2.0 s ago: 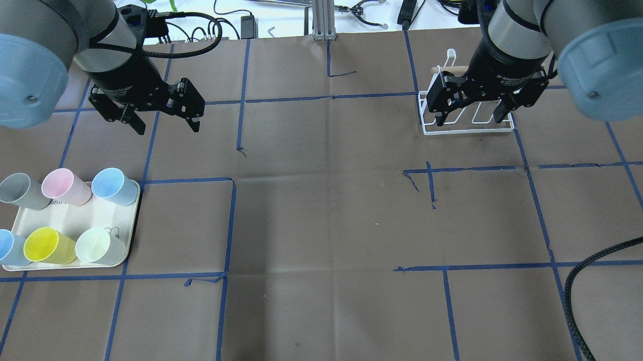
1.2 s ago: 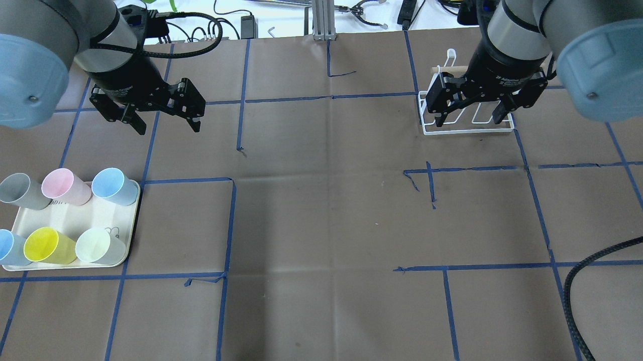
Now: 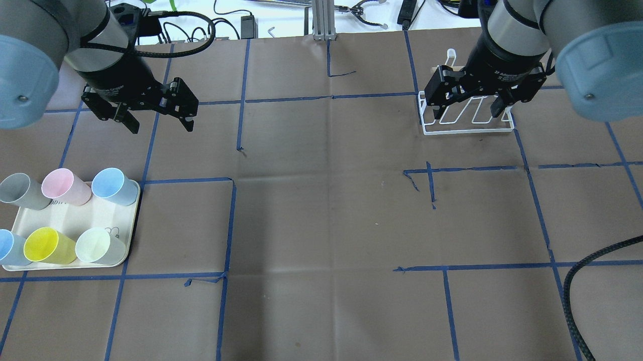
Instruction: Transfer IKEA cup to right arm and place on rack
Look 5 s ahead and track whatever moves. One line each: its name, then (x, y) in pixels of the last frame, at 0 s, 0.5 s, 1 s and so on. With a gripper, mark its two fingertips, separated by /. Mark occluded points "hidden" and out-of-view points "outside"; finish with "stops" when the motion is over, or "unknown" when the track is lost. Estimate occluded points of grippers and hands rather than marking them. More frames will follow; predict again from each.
light blue cup: (115, 187) (115, 187) (115, 187) (115, 187) (115, 187) (115, 187) (109, 183) (97, 175) (91, 160) (107, 115) (142, 86)
robot's left gripper: (139, 129)/(189, 127) (88, 130)/(136, 128) (53, 154)/(98, 152) (77, 164)/(116, 162) (97, 178)/(133, 177) (104, 191)/(140, 190) (112, 192)/(130, 192) (116, 184)/(116, 184) (90, 156)/(91, 156) (103, 104)/(104, 103) (185, 56)/(186, 56)
robot's right gripper: (437, 115)/(490, 114) (428, 92)/(479, 92) (400, 93)/(447, 97) (395, 78)/(442, 86) (382, 72)/(425, 86) (377, 73)/(419, 87) (376, 74)/(418, 89) (376, 68)/(416, 85) (369, 52)/(398, 85) (372, 47)/(386, 92) (367, 70)/(377, 112)

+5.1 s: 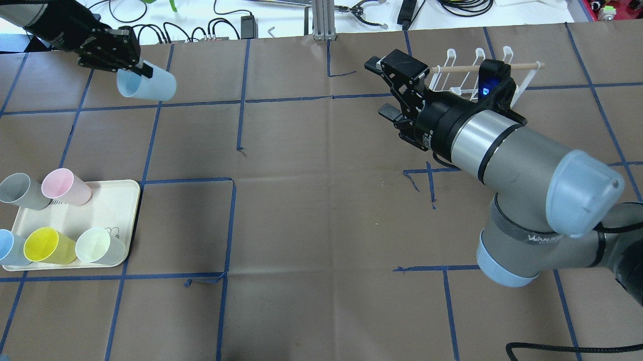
light blue cup: (147, 83) (244, 42) (266, 43) (285, 59) (321, 86) (324, 88) stops
robot's left gripper: (194, 52)/(195, 52) (246, 31)/(246, 30) (272, 58)/(273, 58) (309, 92)/(310, 92) (320, 102)/(321, 103) (325, 105)/(325, 105) stops
robot's right gripper: (366, 71)/(376, 113) (365, 73)/(374, 115) (370, 70)/(373, 116) (371, 72)/(373, 119) (364, 82)/(367, 127) (354, 92)/(359, 137) (349, 75)/(355, 121) (335, 68)/(343, 114) (325, 64)/(335, 109) (324, 64)/(333, 107) (323, 69)/(330, 102)

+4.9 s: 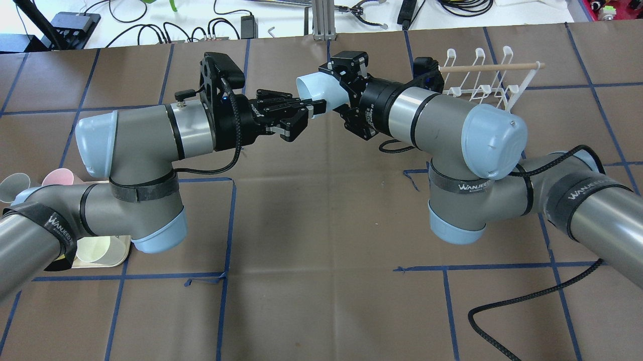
light blue cup: (325, 91) (325, 91) (325, 91) (353, 73) (389, 46) (420, 29) (445, 19) (457, 23) (456, 24) (454, 32) (452, 42)
robot's left gripper: (325, 104)/(326, 105) (316, 95)/(328, 105) (282, 84)/(307, 101) (213, 64)/(242, 69) (171, 70)/(208, 64) (150, 95)/(195, 90) (143, 116)/(192, 111) (119, 144)/(170, 140) (68, 194)/(119, 190) (34, 231)/(82, 228) (54, 235)/(97, 232)
robot's right gripper: (323, 68)/(331, 103) (322, 69)/(329, 102) (323, 68)/(330, 100) (340, 52)/(348, 84) (385, 24)/(398, 51) (420, 3)/(442, 21) outside (448, 7)/(478, 7) (444, 11)/(472, 10) (442, 22)/(469, 21) (439, 37)/(466, 36)

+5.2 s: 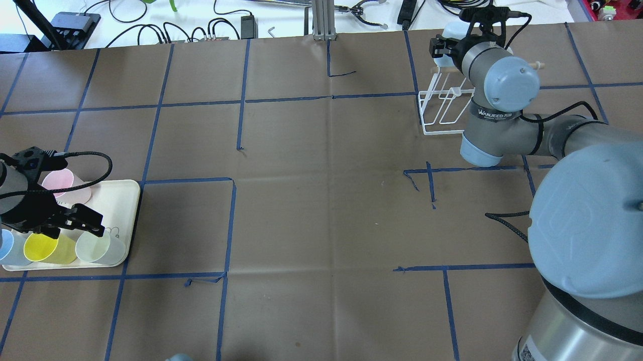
light blue cup: (451, 45) (446, 66) stops
white cup: (100, 247) (100, 247) (96, 244) (87, 239) (78, 235) (73, 226) (117, 169) (161, 112) (210, 63) (278, 46) (301, 60)
robot's left gripper: (65, 233)/(105, 231) (85, 234)/(122, 232) (101, 231)/(137, 232) (93, 235)/(128, 236) (104, 244)/(106, 244) (78, 222)/(79, 222) (60, 159)/(61, 158) (149, 88)/(150, 88) (234, 41)/(235, 41) (282, 49)/(282, 49) (313, 68)/(314, 68)
robot's right gripper: (438, 38)/(467, 37) (436, 32)/(473, 31) (439, 5)/(478, 8) outside (394, 2)/(426, 27) (364, 19)/(385, 57) (365, 30)/(376, 76) (365, 32)/(375, 78) (365, 33)/(375, 79) (365, 34)/(375, 80) (365, 52)/(374, 96)

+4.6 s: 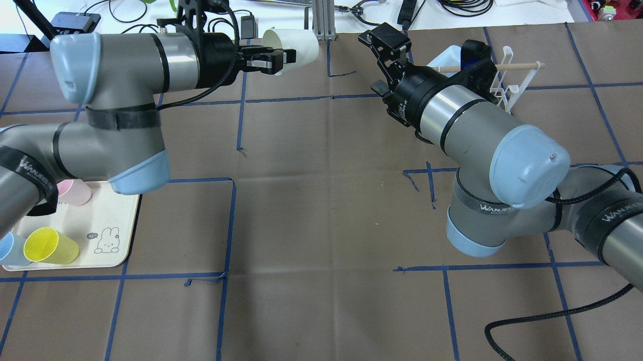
white cup: (291, 49) (305, 63) (316, 74) stops
robot's left gripper: (293, 54)/(294, 55) (315, 74)/(316, 74) (320, 86)/(320, 87) (324, 88)/(324, 89) (324, 89)/(325, 89) (325, 89)/(325, 89) (325, 89)/(326, 89) (325, 88)/(326, 89) (325, 88)/(326, 88) (323, 86)/(327, 88) (299, 82)/(329, 91)
robot's right gripper: (364, 37)/(375, 82) (365, 53)/(372, 99) (362, 55)/(367, 101) (348, 51)/(354, 97) (333, 60)/(341, 105) (323, 59)/(332, 105) (321, 54)/(330, 100) (320, 54)/(329, 98) (319, 58)/(326, 91) stops

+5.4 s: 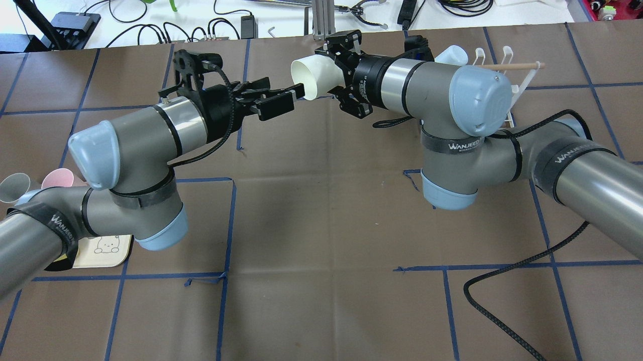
white cup: (320, 75) (375, 37) (440, 20) (496, 12) (507, 16) (518, 19) (521, 27) (518, 34) (515, 40) (508, 50) (498, 64)
robot's left gripper: (270, 82)/(302, 88) (215, 90)/(251, 84) (161, 90)/(205, 77) (145, 108)/(196, 103) (145, 123)/(195, 119) (143, 119)/(193, 115) stops
robot's right gripper: (320, 51)/(327, 84) (376, 9)/(384, 41) outside/(457, 18) outside/(521, 1) outside (520, 2)/(551, 4) (512, 15)/(542, 16) (507, 21)/(536, 23) (504, 29)/(532, 31) (500, 28)/(539, 31) (500, 10)/(542, 12)

